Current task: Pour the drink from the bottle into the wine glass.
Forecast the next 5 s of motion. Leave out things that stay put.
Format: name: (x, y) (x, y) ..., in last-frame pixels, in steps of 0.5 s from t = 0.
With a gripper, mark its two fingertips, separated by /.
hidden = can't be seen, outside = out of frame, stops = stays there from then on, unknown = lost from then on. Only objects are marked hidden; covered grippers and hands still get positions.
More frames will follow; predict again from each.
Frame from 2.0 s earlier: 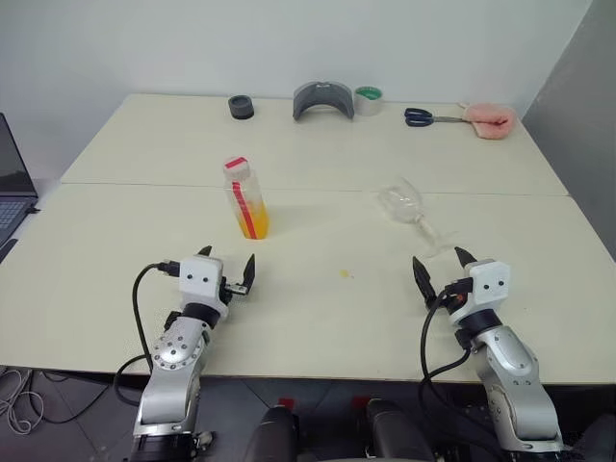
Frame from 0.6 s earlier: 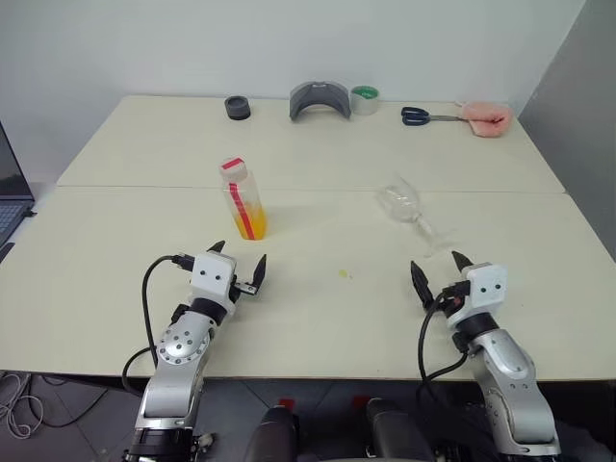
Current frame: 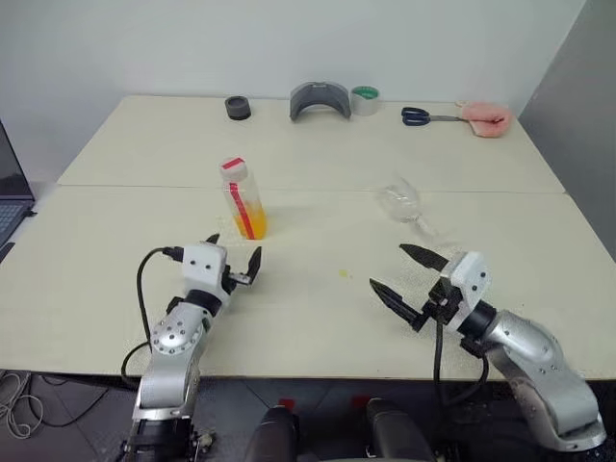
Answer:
clear bottle of orange drink: (245, 202) (245, 202) (245, 202) (245, 202) (245, 202) (245, 202) (248, 202) (270, 209) (336, 237) (335, 247) (337, 247)
bottle cap with red stripe: (235, 167) (235, 167) (235, 167) (235, 167) (235, 167) (235, 167) (243, 168) (262, 176) (337, 204) (336, 218) (337, 216)
left gripper: (218, 233)/(261, 246) (221, 214)/(265, 220) (222, 195)/(267, 200) (225, 180)/(269, 184) (224, 179)/(269, 183) (226, 174)/(270, 177) (234, 177)/(262, 179) (256, 183)/(284, 189) (346, 215)/(362, 232) (345, 227)/(356, 246) (346, 227)/(358, 246)
right gripper: (370, 279)/(399, 244) (346, 294)/(369, 250) (342, 281)/(363, 237) (339, 274)/(360, 230) (339, 264)/(361, 222) (340, 260)/(362, 220) (340, 261)/(363, 220) (344, 252)/(367, 213) (333, 231)/(364, 190) (319, 221)/(353, 186) (318, 221)/(341, 194)

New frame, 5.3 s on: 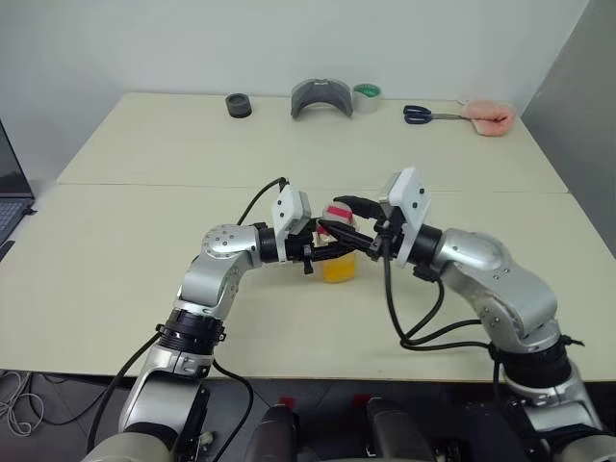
right gripper: (318, 220)/(333, 199) (330, 228)/(345, 188) (317, 215)/(352, 180) (314, 208)/(341, 185) (320, 222)/(331, 198) (327, 230)/(346, 199) (321, 217)/(353, 187) (316, 209)/(342, 187) (324, 223)/(336, 196) (329, 233)/(349, 194) (321, 219)/(351, 182)

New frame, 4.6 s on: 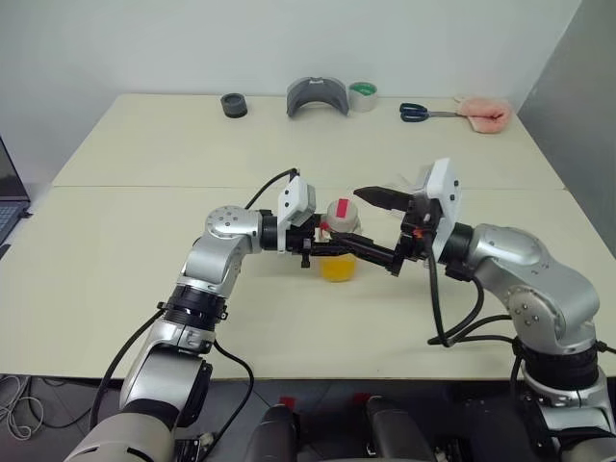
right gripper: (329, 233)/(353, 192) (319, 216)/(350, 179) (323, 216)/(355, 180) (328, 216)/(360, 181) (332, 217)/(364, 182) (335, 217)/(366, 182) (336, 217)/(368, 181) (341, 214)/(372, 179) (342, 222)/(372, 186) (343, 232)/(370, 194) (326, 224)/(350, 185)

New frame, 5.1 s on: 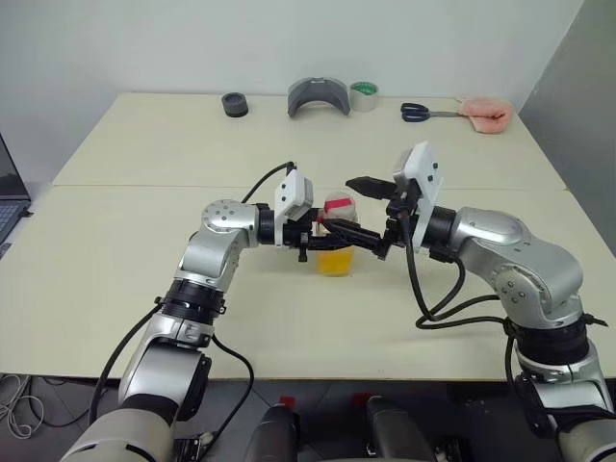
clear bottle of orange drink: (336, 238) (336, 238) (335, 239) (338, 238) (329, 233) (308, 220) (255, 186) (208, 174) (194, 187) stops
bottle cap with red stripe: (339, 207) (339, 206) (342, 194) (400, 179) (459, 236) (492, 268) (470, 274) hidden hidden hidden hidden
left gripper: (351, 218)/(361, 240) (351, 218)/(361, 240) (350, 219)/(360, 241) (352, 218)/(362, 240) (341, 212)/(353, 232) (316, 197)/(332, 214) (253, 165)/(277, 175) (196, 152)/(224, 156) (181, 165)/(212, 168) (174, 168)/(218, 176) (176, 198)/(217, 204)
right gripper: (321, 221)/(346, 183) (321, 210)/(334, 190) (322, 200)/(337, 176) (380, 179)/(399, 161) (430, 233)/(463, 219) (460, 266)/(499, 249) (430, 270)/(460, 236) (322, 250)/(345, 212) (280, 250)/(301, 211) (272, 245)/(295, 205) (276, 254)/(298, 214)

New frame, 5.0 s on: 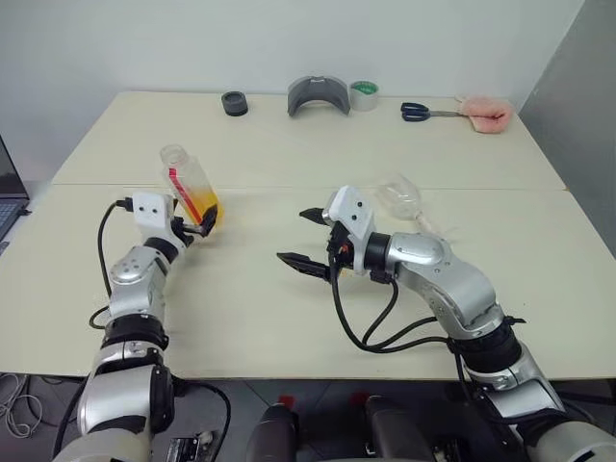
clear bottle of orange drink: (192, 187) (192, 187) (192, 187) (186, 190) (186, 190) (183, 190) (182, 191) (182, 191) (184, 191) (192, 193) (175, 198)
bottle cap with red stripe: hidden hidden (470, 274) (468, 274) (467, 274) (464, 273) hidden hidden hidden (467, 278) (453, 272)
clear wine glass: (410, 210) (410, 210) (410, 210) (405, 208) (404, 208) (402, 207) (391, 193) (382, 174) (387, 173) (413, 209) (372, 199)
left gripper: (176, 198)/(217, 204) (191, 229)/(230, 240) (288, 234)/(313, 266) (318, 234)/(336, 272) (330, 232)/(349, 271) (332, 231)/(352, 269) (327, 231)/(347, 269) (316, 233)/(337, 269) (311, 238)/(331, 273) (307, 250)/(323, 286) (282, 222)/(308, 251)
right gripper: (276, 254)/(298, 214) (306, 257)/(329, 218) (400, 195)/(421, 184) (412, 217)/(437, 200) (411, 231)/(435, 210) (411, 230)/(424, 218) (404, 215)/(411, 209) (385, 202)/(393, 198) (379, 204)/(387, 201) (392, 237)/(400, 234) (354, 226)/(363, 223)

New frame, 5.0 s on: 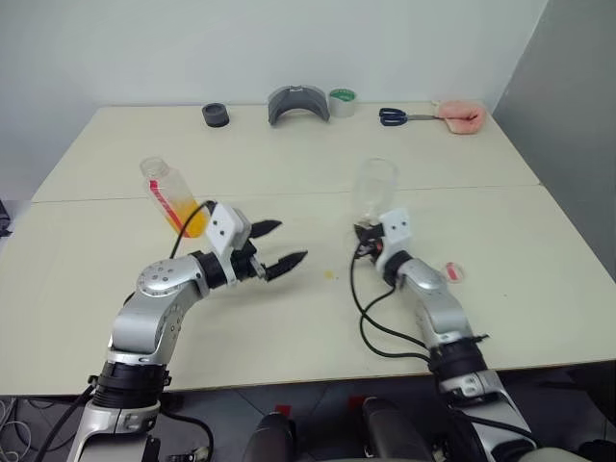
clear bottle of orange drink: (175, 198) (178, 196) (178, 196) (182, 194) (187, 192) (192, 190) stops
bottle cap with red stripe: (453, 272) (456, 274) (456, 274) (460, 276) (464, 277) stops
clear wine glass: (372, 199) (318, 193) (318, 193) (321, 194) (326, 194) (331, 194) stops
left gripper: (282, 222)/(308, 251) (248, 202)/(281, 229) (254, 205)/(285, 232) (230, 213)/(265, 233) (199, 225)/(239, 237) (168, 237)/(213, 241) (163, 209)/(207, 216) (170, 200)/(211, 206) (170, 190)/(214, 195) (173, 188)/(214, 193) (177, 187)/(209, 189)
right gripper: (354, 226)/(363, 223) (307, 220)/(316, 217) (294, 235)/(332, 214) (305, 251)/(338, 225) (320, 271)/(346, 238) (335, 292)/(354, 252) (326, 290)/(346, 248) (321, 291)/(339, 247) (316, 284)/(336, 241) stops

